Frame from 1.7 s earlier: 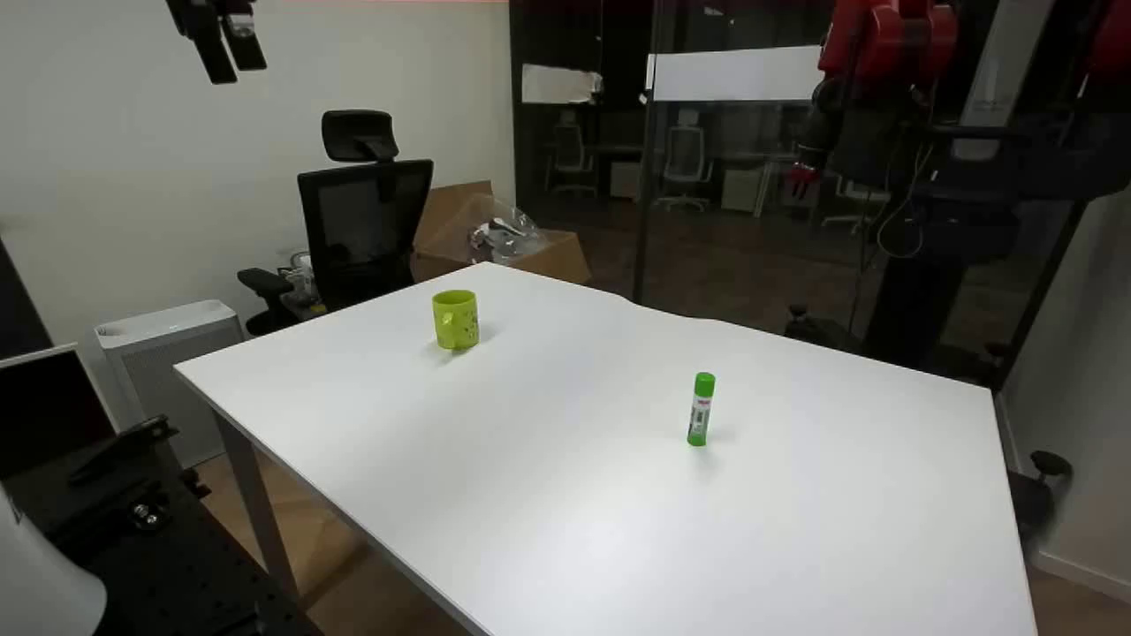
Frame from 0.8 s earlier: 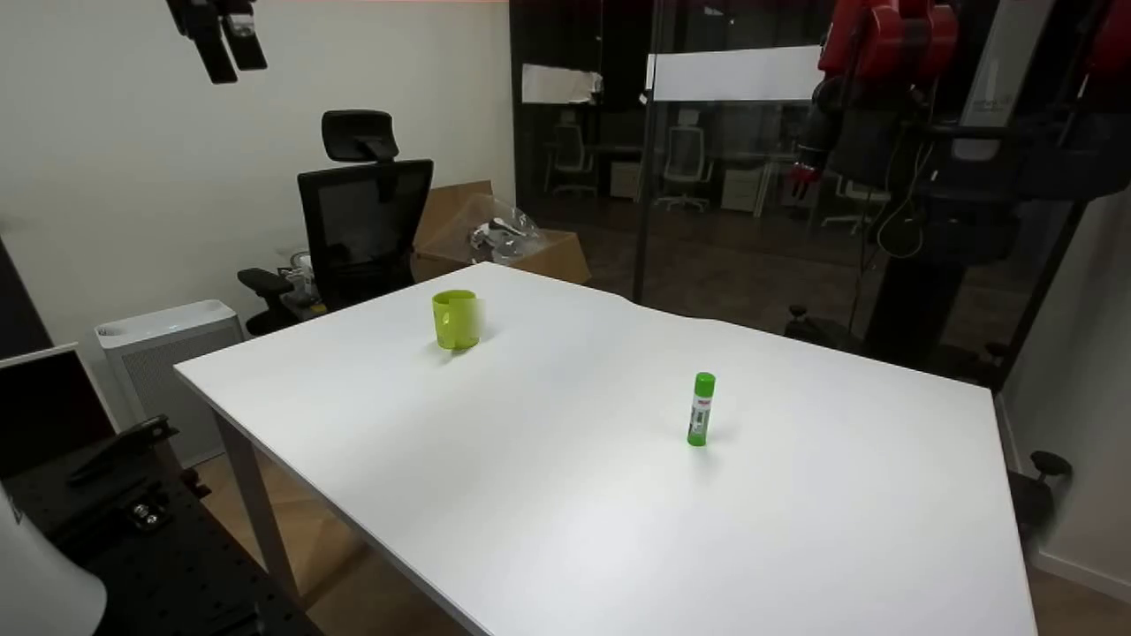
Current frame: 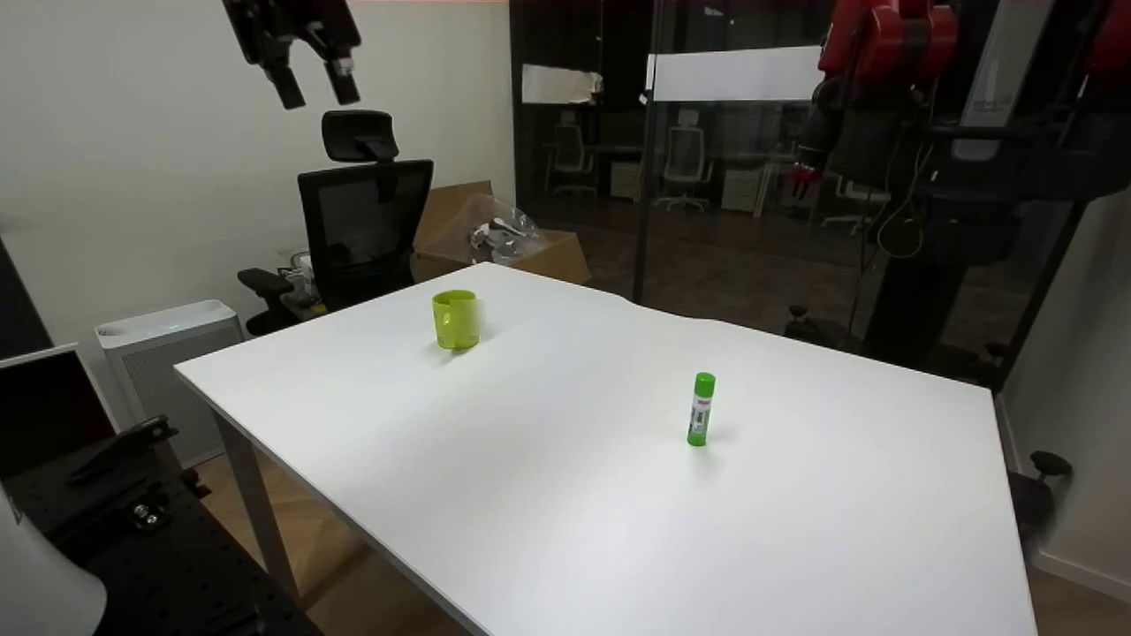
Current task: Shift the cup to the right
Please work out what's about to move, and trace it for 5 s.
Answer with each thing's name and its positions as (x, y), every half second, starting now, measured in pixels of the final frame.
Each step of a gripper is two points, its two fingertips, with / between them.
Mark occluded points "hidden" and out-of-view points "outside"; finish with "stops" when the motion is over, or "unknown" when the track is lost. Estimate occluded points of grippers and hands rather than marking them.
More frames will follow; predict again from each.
gripper: (353, 103)/(302, 106) (382, 121)/(325, 122) (420, 185)/(359, 180) (473, 222)/(411, 217) (524, 213)/(469, 218) (510, 225)/(455, 228) (489, 246)/(437, 247) (513, 266)/(461, 272) (517, 274)/(467, 280) (508, 265)/(462, 272) (508, 272)/(464, 278)

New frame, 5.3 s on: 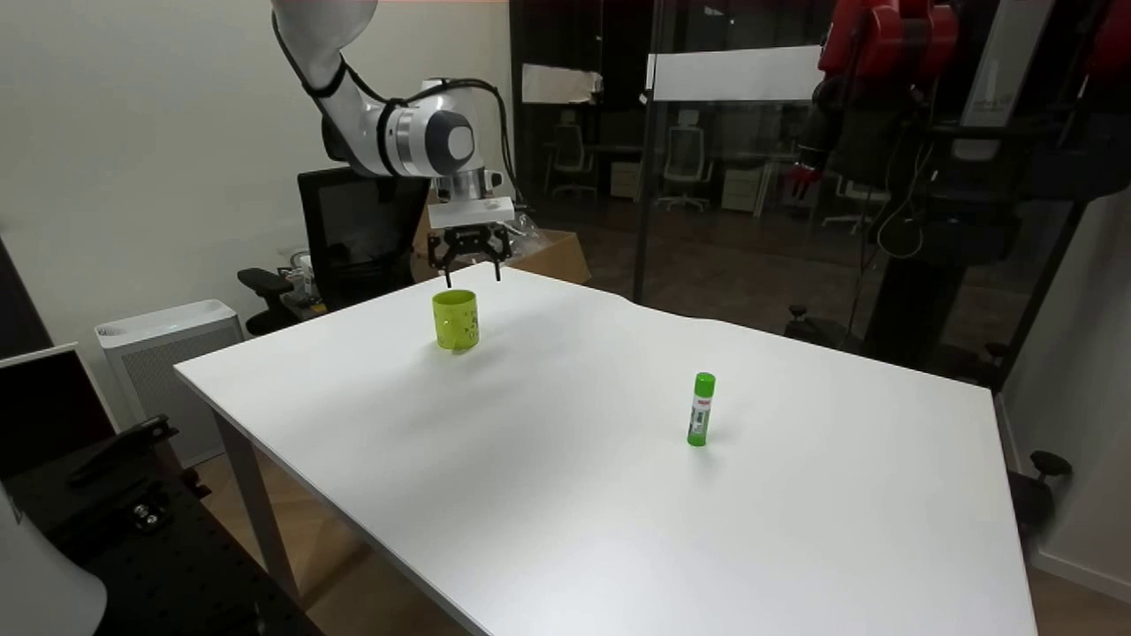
green mug: (456, 320) (456, 320) (456, 320) (456, 320) (456, 322) (468, 320) (479, 322) (491, 325) (548, 350) (583, 393) (585, 396)
gripper: (497, 278)/(453, 284) (486, 286)/(442, 293) (498, 289)/(454, 296) (505, 303)/(462, 309) (509, 311)/(472, 316) (501, 314)/(486, 317) (495, 314)/(491, 315) (512, 318)/(507, 319) (574, 343)/(569, 344) (615, 388)/(607, 388) (632, 377)/(593, 377)

